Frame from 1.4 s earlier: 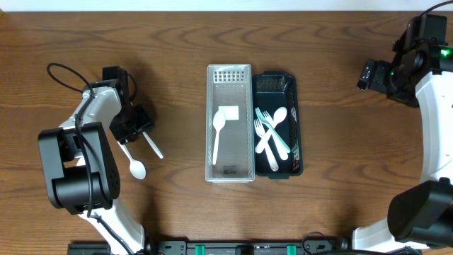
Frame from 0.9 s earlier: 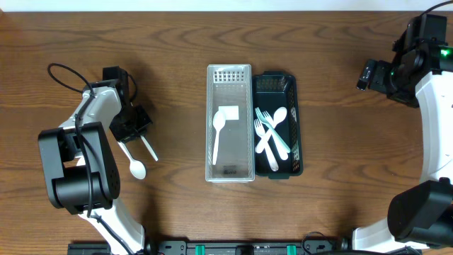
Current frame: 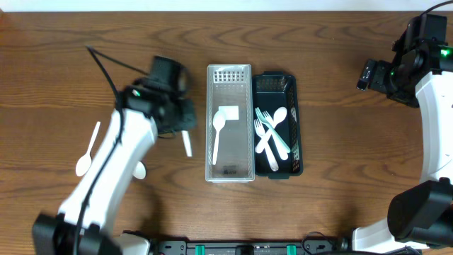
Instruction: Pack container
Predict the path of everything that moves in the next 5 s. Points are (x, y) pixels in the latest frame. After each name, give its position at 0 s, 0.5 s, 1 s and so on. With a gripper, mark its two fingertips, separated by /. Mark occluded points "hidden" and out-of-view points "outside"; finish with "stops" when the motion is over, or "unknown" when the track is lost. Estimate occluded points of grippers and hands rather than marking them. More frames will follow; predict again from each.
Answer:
white plastic spoon: (184, 127) (204, 134) (224, 140) (236, 144) stops
robot's left gripper: (185, 120)/(186, 120) (233, 124)/(234, 124) (219, 121)/(237, 126) (96, 134)/(131, 114) (110, 161)/(135, 139) (114, 166)/(139, 146) (113, 167)/(138, 147) (110, 168)/(136, 148) (114, 166)/(132, 153) (123, 161)/(124, 160) (125, 160)/(125, 160)

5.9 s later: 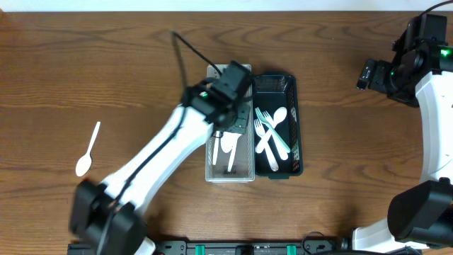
white plastic spoon: (227, 126) (227, 134) stops
white plastic spoon: (88, 149) (88, 149) (88, 149) (88, 149) (88, 149) (88, 149) (88, 149) (90, 149) (92, 149) (97, 143) (139, 120)
robot's left gripper: (232, 120)/(233, 120) (225, 125)/(240, 130) (159, 96)/(187, 95) (55, 117)/(94, 108) (73, 139)/(106, 135) (73, 146)/(105, 143) (78, 153)/(107, 151) (89, 150)/(96, 150) (93, 149)/(95, 149) (96, 147)/(96, 147) (132, 109)/(133, 109)

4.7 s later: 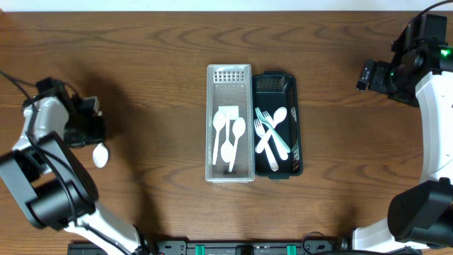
white plastic spoon: (100, 140) (166, 106) (207, 122) (224, 131) stops
robot's left gripper: (102, 138)/(102, 138) (173, 102)/(174, 102) (224, 115)/(225, 115) (215, 122)/(233, 124) (175, 80)/(213, 86) (105, 55)/(146, 50) (102, 88)/(144, 82) (102, 152)/(145, 148) (104, 165)/(146, 162) stops
robot's right gripper: (360, 83)/(398, 95) (361, 83)/(398, 94) (361, 83)/(398, 95) (360, 83)/(398, 95) (346, 70)/(383, 77) (315, 40)/(354, 39) (338, 76)/(380, 80) (341, 145)/(383, 149) (338, 162)/(379, 166) (339, 166)/(380, 169) (335, 145)/(377, 144)

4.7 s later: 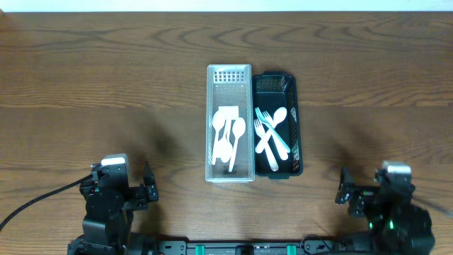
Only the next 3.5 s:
robot's left gripper: (104, 167)/(146, 164) (104, 169)/(146, 165) (104, 169)/(146, 165) (104, 169)/(146, 165) (93, 168)/(134, 159) (105, 149)/(143, 143) (114, 146)/(152, 143) (114, 146)/(152, 144)
robot's right gripper: (343, 166)/(385, 169) (332, 138)/(374, 136) (327, 143)/(367, 140) stops

